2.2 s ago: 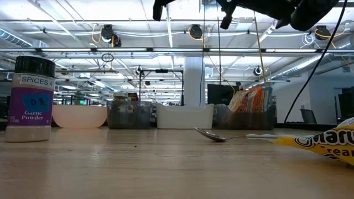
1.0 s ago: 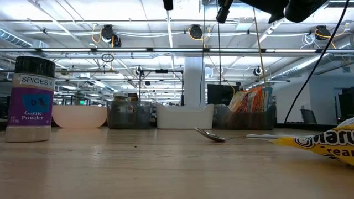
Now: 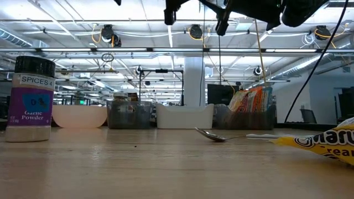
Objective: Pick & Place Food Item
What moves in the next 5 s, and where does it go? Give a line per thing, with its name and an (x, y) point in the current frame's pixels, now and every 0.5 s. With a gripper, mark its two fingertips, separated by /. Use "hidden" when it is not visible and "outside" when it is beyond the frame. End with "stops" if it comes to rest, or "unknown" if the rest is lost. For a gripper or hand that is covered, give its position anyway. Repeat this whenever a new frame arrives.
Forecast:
robot's left gripper: outside outside (201, 2)/outside outside outside outside outside outside outside stops

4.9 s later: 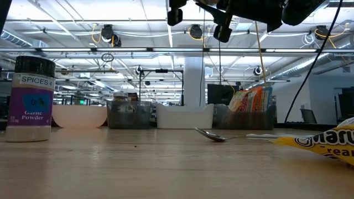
robot's right gripper: outside/(196, 3) outside outside stops

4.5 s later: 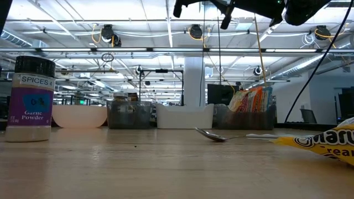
robot's left gripper: outside outside outside outside outside outside outside outside outside (187, 1)/outside (182, 15)/outside
robot's right gripper: outside outside outside outside outside outside outside outside outside/(201, 2) outside/(201, 4) outside/(207, 10)

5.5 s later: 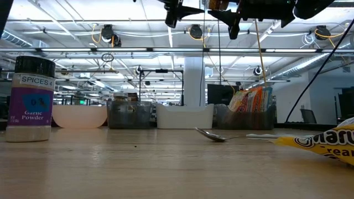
small clear jar of brown spice: (218, 1) (218, 2) (219, 6) (218, 8) (219, 6) (220, 4) stops
robot's left gripper: (204, 10)/outside (206, 8)/outside (210, 13)/outside (208, 20)/outside (204, 28)/(214, 4) (209, 19)/outside (213, 12)/outside (214, 12)/outside (216, 14)/outside stops
robot's right gripper: outside/(208, 11) outside/(208, 12) (210, 3)/(208, 16) (210, 5)/(208, 17) (210, 2)/(209, 15) outside/(209, 12) (211, 0)/(209, 13) (210, 4)/(208, 16) (207, 8)/(206, 21) stops

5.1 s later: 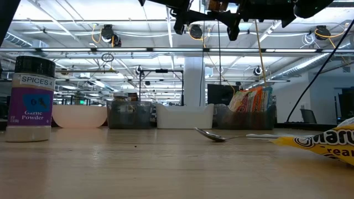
small clear jar of brown spice: (218, 3) (220, 1) (223, 1) (221, 5) (216, 15) (214, 31) (214, 53) (214, 66) (216, 84) (220, 110) (228, 126)
robot's left gripper: (216, 12)/outside (216, 11)/outside (218, 1)/outside (214, 14)/(218, 2) (214, 25)/(219, 14) (210, 42)/(216, 32) (208, 64)/(214, 54) (204, 77)/(211, 66) (206, 76)/(212, 65) (211, 80)/(220, 62) (215, 78)/(220, 67)
robot's right gripper: (208, 11)/(206, 23) (207, 10)/(206, 22) (206, 13)/(206, 19) (204, 19)/(205, 23) (200, 23)/(200, 28) (199, 40)/(199, 44) (199, 64)/(199, 66) (195, 77)/(195, 78) (195, 77)/(195, 77) (194, 74)/(194, 74) (193, 63)/(193, 63)

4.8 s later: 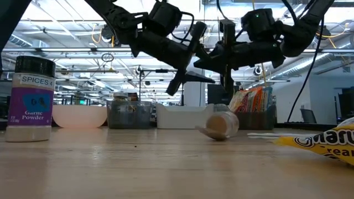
small clear jar of brown spice: (222, 125) (230, 126) (230, 126) (230, 126) (230, 126) (230, 126) (230, 126) (230, 126) (228, 126) (217, 126) (206, 125)
metal spoon with white handle: (243, 135) (243, 136) (243, 136) (243, 136) (243, 136) (243, 136) (243, 136) (243, 136) (241, 136) (232, 136) (222, 135)
robot's left gripper: (214, 80)/(220, 68) (217, 59)/(220, 47) outside outside outside outside outside outside stops
robot's right gripper: (193, 65)/(193, 65) (194, 49)/(194, 52) (201, 4)/(195, 22) (195, 13)/(192, 33) outside (196, 5)/(191, 24) (238, 33)/(215, 51) (244, 88)/(213, 93) (256, 134)/(226, 132) (238, 137)/(218, 135) (226, 135)/(210, 133)

